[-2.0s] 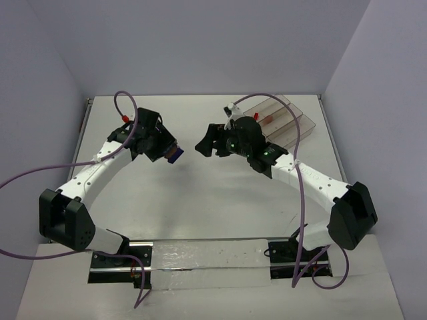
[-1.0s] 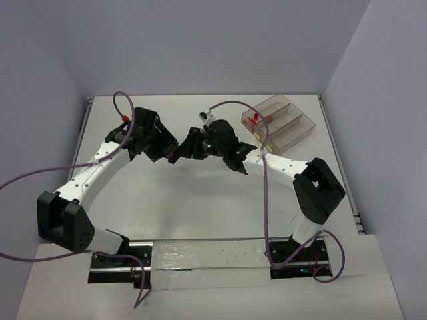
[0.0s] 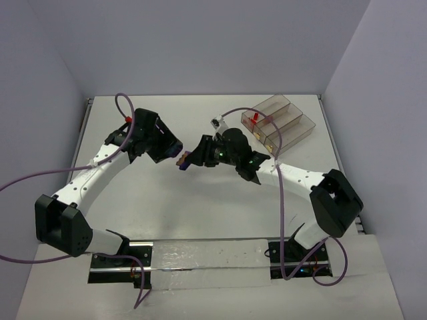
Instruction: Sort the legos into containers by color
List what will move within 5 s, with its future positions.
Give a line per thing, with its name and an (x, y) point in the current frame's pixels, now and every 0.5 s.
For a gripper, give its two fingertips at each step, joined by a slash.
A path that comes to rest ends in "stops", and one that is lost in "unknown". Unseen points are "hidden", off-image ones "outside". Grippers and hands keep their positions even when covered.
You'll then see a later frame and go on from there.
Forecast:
dark blue lego brick: (186, 163) (210, 172) (239, 169) (238, 170) (226, 168) (219, 169) (218, 170) (218, 169) (223, 169) (247, 153) (285, 126)
purple lego with orange print: (183, 159) (207, 167) (236, 164) (235, 166) (223, 163) (216, 163) (216, 164) (214, 161) (204, 153) (196, 145) (195, 146)
purple lego with teal print: (174, 149) (175, 152) (179, 168) (182, 171) stops
robot's left gripper: (170, 155)/(181, 143) (169, 157)/(180, 146) (172, 173)/(185, 164) (171, 172)/(189, 162) (185, 147)/(202, 144) (204, 163)/(211, 165) (210, 168)/(213, 170) (215, 169)/(216, 170) (200, 157)/(202, 157) (195, 154)/(198, 153) (194, 155)/(199, 154)
robot's right gripper: (186, 158)/(192, 158) (210, 166)/(217, 167) (238, 164)/(245, 165) (238, 165)/(245, 167) (227, 163)/(232, 162) (219, 161)/(221, 159) (219, 163)/(220, 160) (218, 162)/(219, 160) (221, 166)/(223, 164) (260, 144)/(266, 147) (288, 119)/(295, 124)

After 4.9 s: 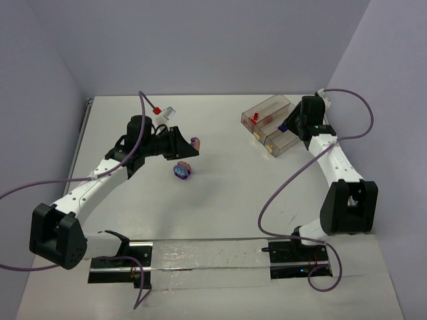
dark blue lego brick: (284, 127) (283, 124) (275, 124) (273, 126) hidden hidden hidden hidden (272, 127) stops
purple lego with orange print: (195, 145) (194, 147) (194, 147) (195, 148) (202, 149) (208, 151) (210, 152) (212, 148) (260, 138) (287, 135) (288, 138)
robot's left gripper: (194, 153)/(198, 153) (193, 154)/(198, 153) (192, 155)/(197, 155) (193, 156)/(198, 156) (199, 157)/(203, 157) (207, 158)/(210, 160) (208, 159)/(211, 160) (206, 157)/(213, 162) (191, 149)/(204, 154) (178, 145)/(196, 145) (174, 146)/(194, 145)
robot's right gripper: (287, 121)/(293, 126) (286, 115)/(292, 119) (277, 119)/(282, 123) (273, 110)/(286, 119) (224, 123)/(234, 120) (216, 147)/(216, 141) (208, 154)/(207, 150) (208, 153)/(208, 151) (251, 127)/(257, 129) (290, 133)/(296, 137) (282, 128)/(297, 136)

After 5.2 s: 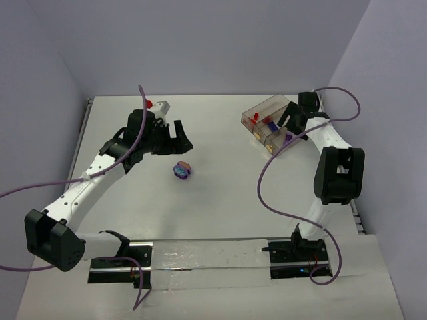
robot's left gripper: (173, 147)/(192, 146) (164, 155)/(183, 151) (165, 168)/(186, 166) (174, 168)/(195, 171) (170, 165)/(190, 169) (173, 164)/(192, 170) (176, 169)/(195, 173) (176, 174)/(195, 177) (176, 174)/(192, 177) (178, 176)/(197, 180) (178, 176)/(197, 181)
robot's right gripper: (282, 126)/(298, 135) (252, 112)/(269, 117) (231, 135)/(249, 136) (233, 135)/(251, 137) (235, 136)/(253, 138) (235, 137)/(253, 138) stops

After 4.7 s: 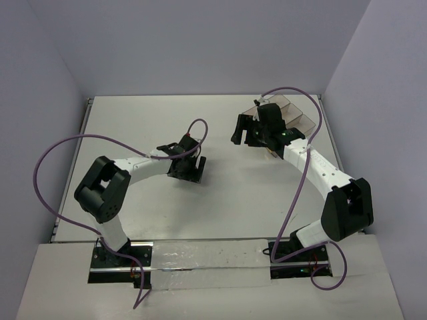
purple lego with orange print: hidden hidden hidden hidden hidden (204, 149) (208, 149) (209, 150) (214, 136) (236, 125) (274, 131)
robot's left gripper: (181, 177)/(199, 181) (179, 175)/(197, 179) (183, 170)/(200, 174) (181, 173)/(198, 176) (182, 172)/(196, 175) (191, 152)/(206, 155) (196, 151)/(210, 155) (197, 151)/(210, 156) (196, 151)/(210, 156) (193, 156)/(207, 160) (198, 151)/(212, 155)
robot's right gripper: (233, 139)/(250, 141) (233, 139)/(250, 141) (233, 139)/(250, 141) (233, 139)/(250, 141) (232, 140)/(249, 141) (216, 137)/(231, 142) (209, 138)/(220, 144) (202, 147)/(210, 151) (202, 146)/(206, 149) (225, 126)/(230, 129) (283, 132)/(290, 136)

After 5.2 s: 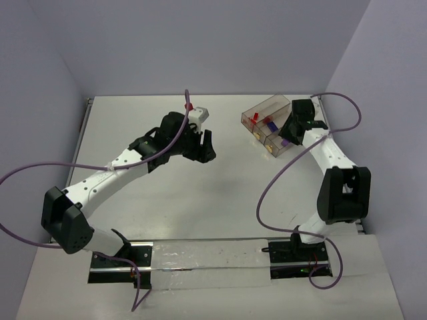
purple lego with orange print: (284, 134) (284, 137) (274, 141) (274, 141) (274, 141) (274, 141) hidden hidden (274, 141) stops
robot's left gripper: (202, 150)/(215, 155) (210, 146)/(224, 151) (213, 146)/(227, 152) (215, 147)/(227, 154) (214, 148)/(226, 156) (209, 148)/(222, 156) (205, 149)/(218, 158) (199, 143)/(218, 154) (183, 134)/(205, 141) (183, 138)/(205, 144) (182, 139)/(204, 145)
robot's right gripper: (283, 135)/(290, 139) (282, 130)/(294, 137) (264, 120)/(276, 127) (222, 128)/(229, 134) (214, 141)/(220, 146) (212, 151)/(217, 156) (208, 152)/(211, 155) (213, 144)/(217, 148) (280, 124)/(288, 127) (300, 129)/(306, 133) (298, 124)/(304, 128)

